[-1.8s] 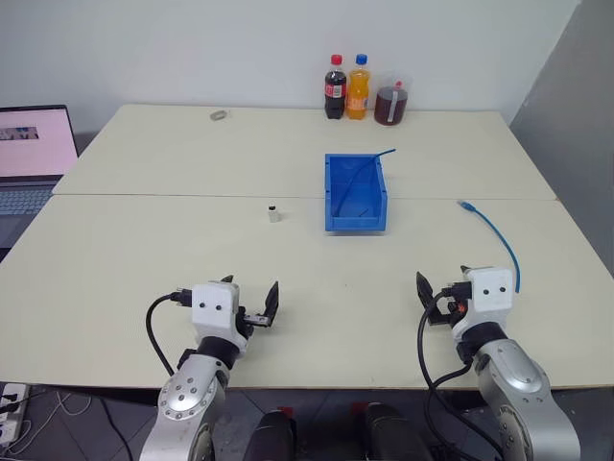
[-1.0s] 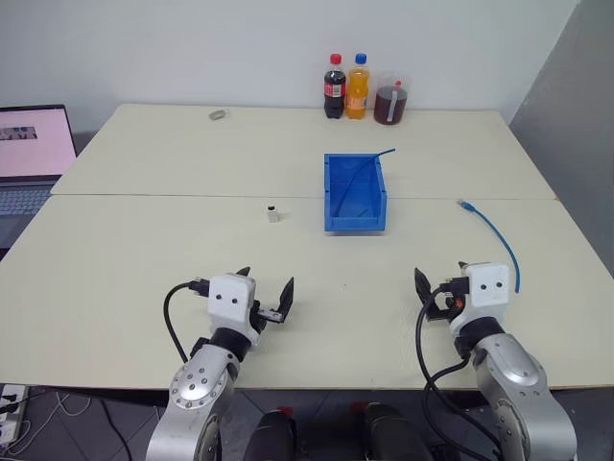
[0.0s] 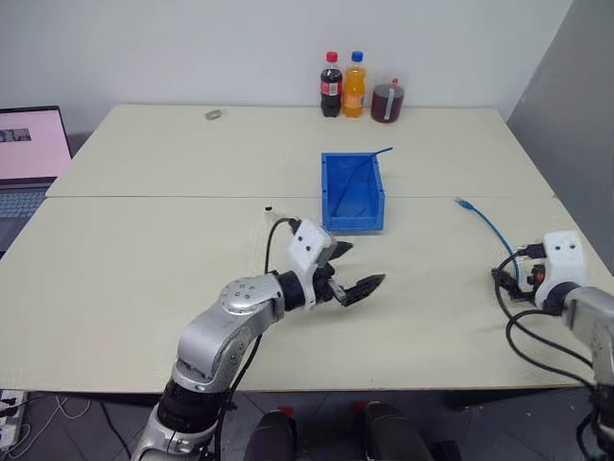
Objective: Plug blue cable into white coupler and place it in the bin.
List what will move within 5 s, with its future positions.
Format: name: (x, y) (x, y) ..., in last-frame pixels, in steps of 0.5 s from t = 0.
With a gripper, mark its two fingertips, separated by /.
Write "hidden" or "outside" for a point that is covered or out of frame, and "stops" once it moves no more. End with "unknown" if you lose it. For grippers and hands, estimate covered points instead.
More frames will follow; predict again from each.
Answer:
blue network cable: (499, 237) (499, 237) (496, 237) (472, 241) (437, 271) (429, 308) (387, 301) (388, 289) (389, 282) stops
left gripper: (353, 245)/(386, 275) (363, 252)/(391, 289) (365, 255)/(390, 294) (358, 255)/(383, 292) (319, 271)/(339, 308) (316, 284)/(334, 323) (301, 300)/(320, 337) (297, 296)/(319, 333) (293, 290)/(317, 324) (300, 283)/(322, 317) (313, 277)/(328, 316)
right gripper: (492, 271)/(526, 250) (494, 264)/(527, 247) (499, 264)/(518, 254) (485, 267)/(488, 263) (459, 290)/(461, 286) (462, 319)/(463, 315) (421, 305)/(422, 302) (423, 292)/(424, 288) (423, 286)/(424, 278) (416, 285)/(416, 265) (395, 295)/(392, 263)

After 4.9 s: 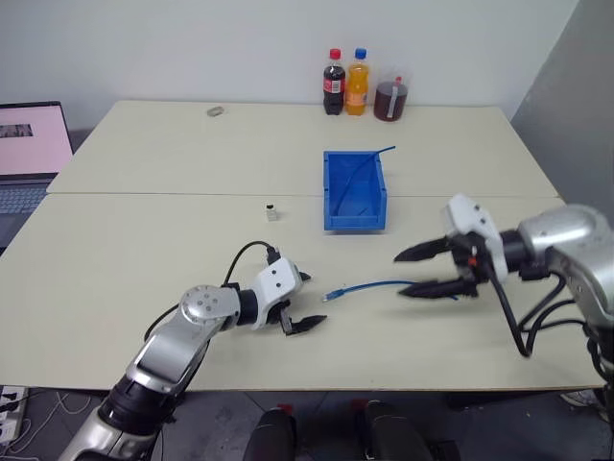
blue network cable: (389, 283) (389, 283) (389, 285) (390, 290) (402, 235) (421, 208) (434, 206) (438, 203) stops
left gripper: (311, 278)/(327, 316) (320, 277)/(333, 315) (329, 281)/(337, 311) (335, 293)/(337, 301) (338, 262)/(342, 269) (346, 251)/(350, 258) (351, 254)/(355, 262) (351, 254)/(355, 262) (353, 257)/(358, 265) (355, 259)/(361, 267) (353, 255)/(365, 271)
right gripper: (398, 292)/(393, 259) (384, 307)/(385, 276) (376, 316)/(380, 285) (376, 315)/(381, 284) (371, 300)/(379, 277) (366, 276)/(373, 260) (360, 262)/(366, 249) (355, 261)/(361, 249) (351, 257)/(355, 248) stops

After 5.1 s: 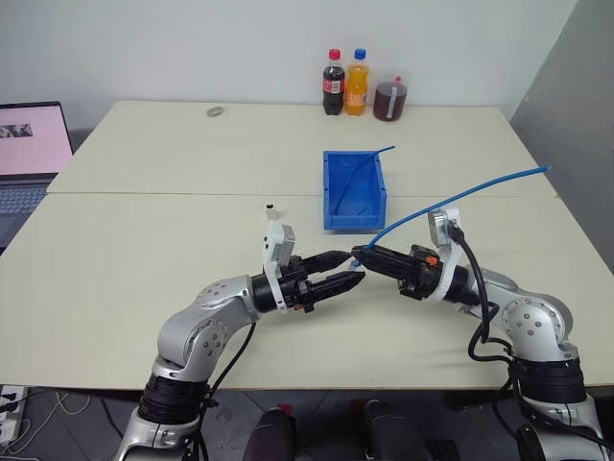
blue network cable: (443, 203) (495, 166) (405, 172) (389, 172) (389, 172) (390, 170) (399, 172) (387, 201) (385, 226) (388, 242) (388, 248)
white coupler: (272, 212) (272, 212) (272, 212) hidden hidden hidden hidden (337, 280) (342, 295) (344, 302) (345, 305)
left gripper: (351, 254)/(366, 274) (299, 250)/(325, 265) (259, 230)/(295, 232) (261, 210)/(291, 210) (259, 211)/(293, 210) (271, 210)/(290, 208) (280, 211)/(292, 213) (324, 262)/(335, 272) (343, 289)/(350, 303) (346, 297)/(352, 312) (346, 299)/(353, 314)
right gripper: (351, 253)/(353, 248) (395, 218)/(398, 212) (340, 226)/(343, 217) (329, 217)/(334, 209) (329, 217)/(334, 209) (332, 216)/(336, 208) (342, 215)/(345, 208) (331, 244)/(335, 236) (331, 271)/(334, 263) (333, 289)/(335, 281) (334, 293)/(336, 284)

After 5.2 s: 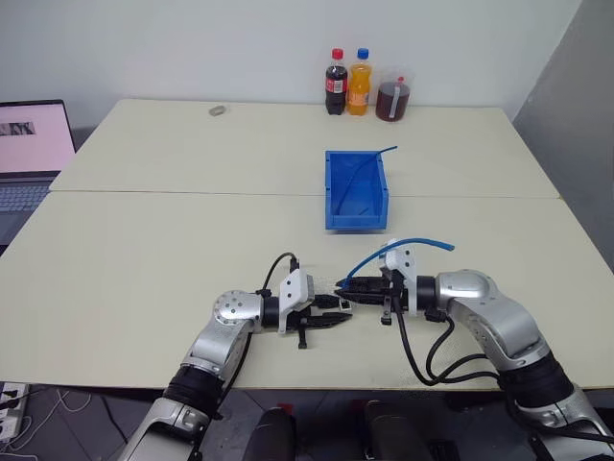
blue network cable: (387, 249) (391, 249) (390, 254) (390, 259) (391, 261) (393, 260) (389, 269) (386, 271) (388, 264) (390, 257) (405, 213)
white coupler: (345, 306) (344, 307) (344, 308) (343, 308) (343, 308) (343, 308) (343, 310) (343, 311) (346, 308) (349, 305) (354, 271)
left gripper: (346, 301)/(353, 315) (346, 301)/(352, 317) (345, 303)/(351, 317) (344, 303)/(351, 318) (344, 303)/(351, 318) (344, 303)/(351, 318) (344, 305)/(351, 319) (343, 306)/(350, 321) (342, 302)/(351, 323) (340, 297)/(351, 324) (334, 283)/(348, 313)
right gripper: (334, 292)/(336, 283) (337, 292)/(338, 283) (335, 296)/(337, 287) (334, 300)/(336, 290) (335, 300)/(337, 291) (338, 299)/(340, 289) (337, 305)/(339, 296) (336, 306)/(338, 297) (338, 300)/(340, 290) (341, 293)/(343, 284) (348, 257)/(351, 248)

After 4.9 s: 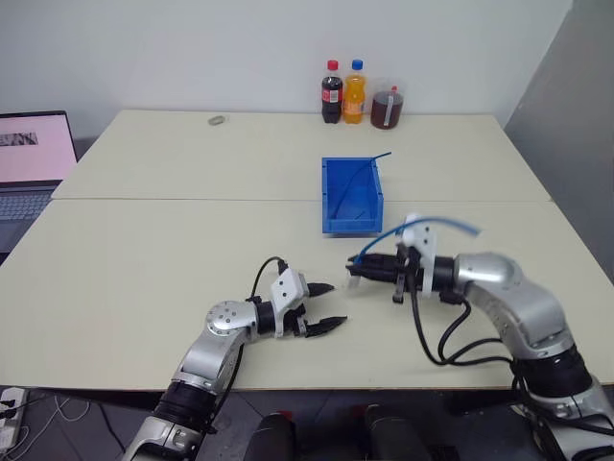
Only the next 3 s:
blue network cable: (405, 226) (407, 164) (405, 130) (390, 145) (376, 160) (367, 169) (365, 170)
white coupler: (352, 281) (361, 230) (367, 202) (359, 206) (351, 211) (346, 213) (344, 213)
left gripper: (335, 287)/(347, 318) (331, 269)/(350, 294) (327, 256)/(350, 279) (318, 248)/(342, 269) (308, 241)/(334, 259) (274, 231)/(305, 242) (226, 265)/(262, 269)
right gripper: (345, 268)/(348, 258) (357, 214)/(361, 207) (366, 177)/(373, 171) (371, 154)/(392, 145) (375, 130)/(411, 119) (384, 160)/(427, 148) (406, 242)/(449, 234)

